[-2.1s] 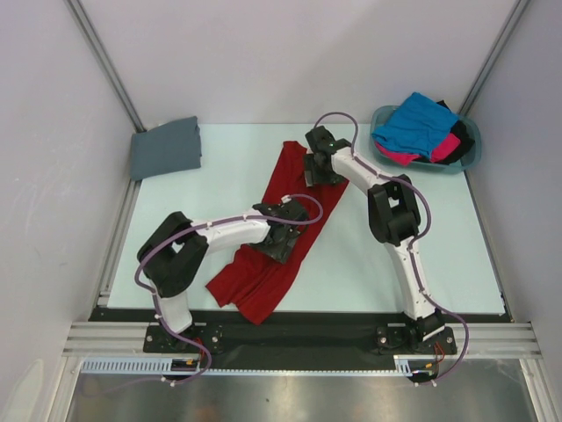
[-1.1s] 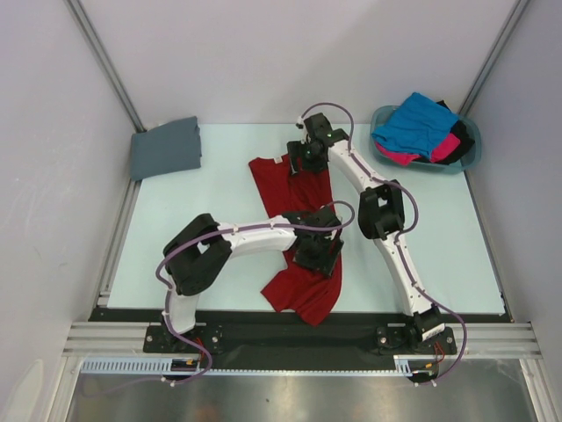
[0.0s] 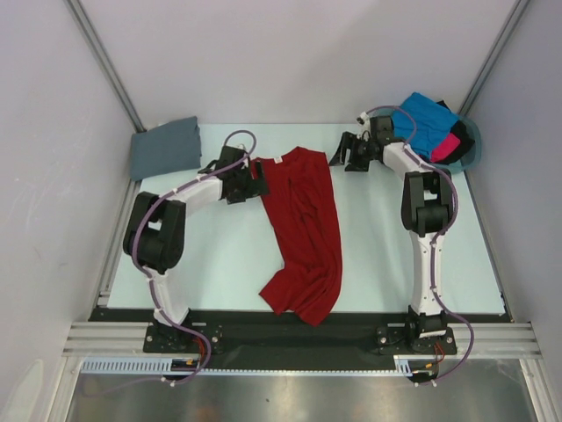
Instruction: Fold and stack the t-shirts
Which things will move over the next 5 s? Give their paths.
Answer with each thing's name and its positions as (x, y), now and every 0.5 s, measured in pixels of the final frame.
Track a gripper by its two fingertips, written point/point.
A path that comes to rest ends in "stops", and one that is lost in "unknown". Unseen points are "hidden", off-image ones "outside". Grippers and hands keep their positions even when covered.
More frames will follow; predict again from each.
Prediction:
red t-shirt: (304, 232) (304, 232) (305, 233) (302, 232) (299, 226) (298, 220) (299, 214) stops
robot's left gripper: (245, 199)/(269, 192) (249, 179)/(265, 169) (263, 169)/(273, 161) (271, 162)/(271, 162) (273, 132)/(273, 132) (268, 145)/(268, 145) (260, 134)/(261, 133) (253, 134)/(262, 125) (241, 123)/(262, 116) (255, 211)/(277, 209) (247, 253)/(268, 251)
robot's right gripper: (330, 165)/(345, 169) (326, 163)/(338, 168) (311, 164)/(321, 168) (314, 172)/(314, 172) (317, 160)/(317, 160) (320, 148)/(320, 148) (325, 144)/(325, 144) (324, 143)/(327, 144) (335, 108)/(347, 107) (348, 203)/(360, 205) (347, 237)/(359, 240)

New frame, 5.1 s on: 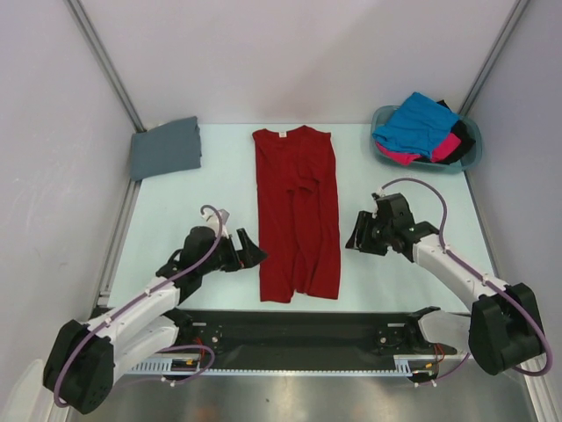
red t-shirt: (299, 214) (299, 214) (299, 214) (299, 214) (301, 219) (301, 224) stops
robot's left gripper: (245, 258)/(266, 254) (249, 280)/(267, 274) (257, 288)/(270, 283) (264, 291)/(264, 291) (258, 290)/(258, 290) (248, 293)/(248, 293) (245, 286)/(259, 284) (290, 233)/(301, 233) (302, 167)/(312, 164) (297, 152)/(305, 149) (300, 157)/(307, 154)
robot's right gripper: (347, 245)/(360, 248) (340, 269)/(352, 272) (332, 280)/(341, 283) (332, 283)/(332, 283) (345, 288)/(345, 288) (359, 289)/(359, 289) (356, 279)/(364, 281) (355, 245)/(365, 248) (357, 218)/(364, 220) (346, 218)/(351, 220) (346, 219)/(351, 220)

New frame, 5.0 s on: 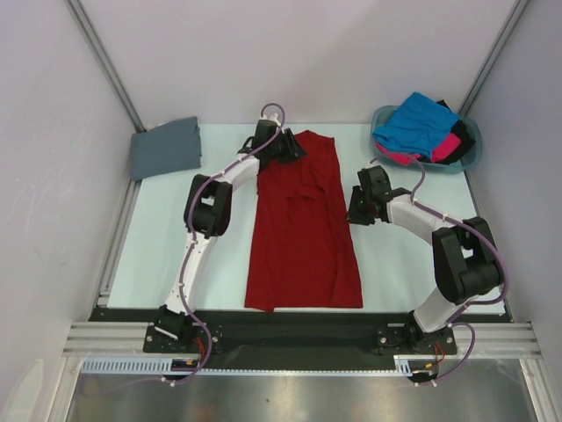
robot's left gripper: (300, 157)/(307, 154) (305, 158)/(308, 157) (309, 160)/(309, 160) (308, 158)/(308, 158) (309, 135)/(309, 135) (287, 162)/(287, 162) (277, 162)/(296, 155) (285, 178)/(297, 173) (295, 181)/(302, 178) (296, 171)/(303, 168) (298, 173)/(304, 171)

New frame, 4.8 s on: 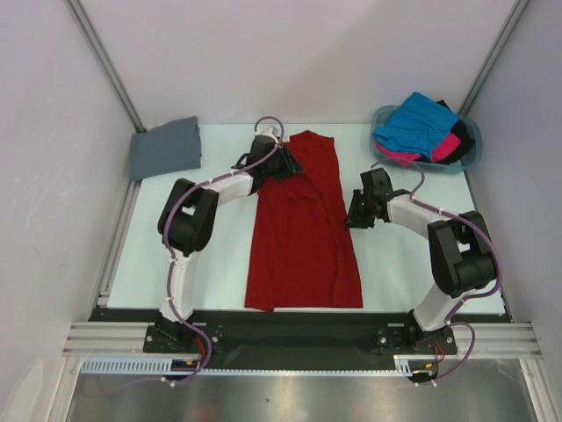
robot's left gripper: (297, 172)/(303, 169) (297, 176)/(304, 173) (297, 182)/(303, 180) (300, 179)/(300, 179) (300, 179)/(300, 179) (298, 169)/(298, 169) (278, 199)/(300, 191) (299, 215)/(323, 214) (321, 227)/(335, 226) (330, 231)/(337, 230) (331, 232)/(331, 232)
robot's right gripper: (345, 224)/(348, 224) (345, 224)/(348, 224) (345, 224)/(348, 224) (345, 224)/(348, 225) (345, 224)/(347, 224) (346, 224)/(348, 225) (347, 224)/(349, 225) (357, 226)/(360, 227) (364, 231)/(369, 232) (365, 234)/(369, 235) (365, 236)/(369, 237)

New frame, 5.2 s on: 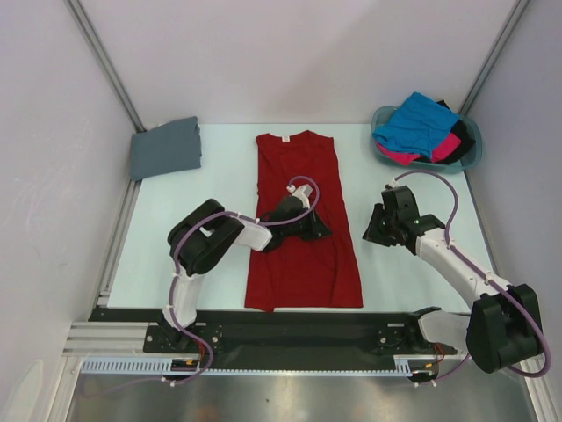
robot's left gripper: (331, 232)/(331, 232) (330, 226)/(330, 226) (326, 235)/(332, 234) (330, 234)/(335, 233) (336, 234)/(336, 234) (334, 233)/(334, 233) (323, 233)/(323, 233) (313, 241)/(337, 239) (318, 274)/(336, 276) (330, 280)/(334, 280) (335, 284)/(335, 285)

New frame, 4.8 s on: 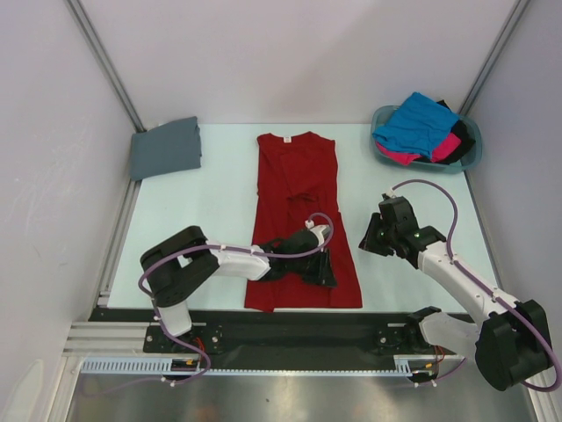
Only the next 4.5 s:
robot's left gripper: (333, 284)/(337, 284) (336, 285)/(336, 285) (330, 286)/(330, 286) (289, 281)/(316, 284) (244, 280)/(273, 278) (236, 295)/(263, 290) (250, 291)/(276, 285) (237, 291)/(264, 285) (227, 283)/(255, 276) (226, 279)/(253, 271)
robot's right gripper: (361, 245)/(365, 246) (361, 245)/(365, 246) (361, 248)/(365, 250) (361, 250)/(366, 251) (361, 272)/(366, 273) (357, 285)/(363, 287) (354, 288)/(360, 290) (340, 266)/(347, 267) (297, 280)/(303, 281) (278, 291)/(283, 291)

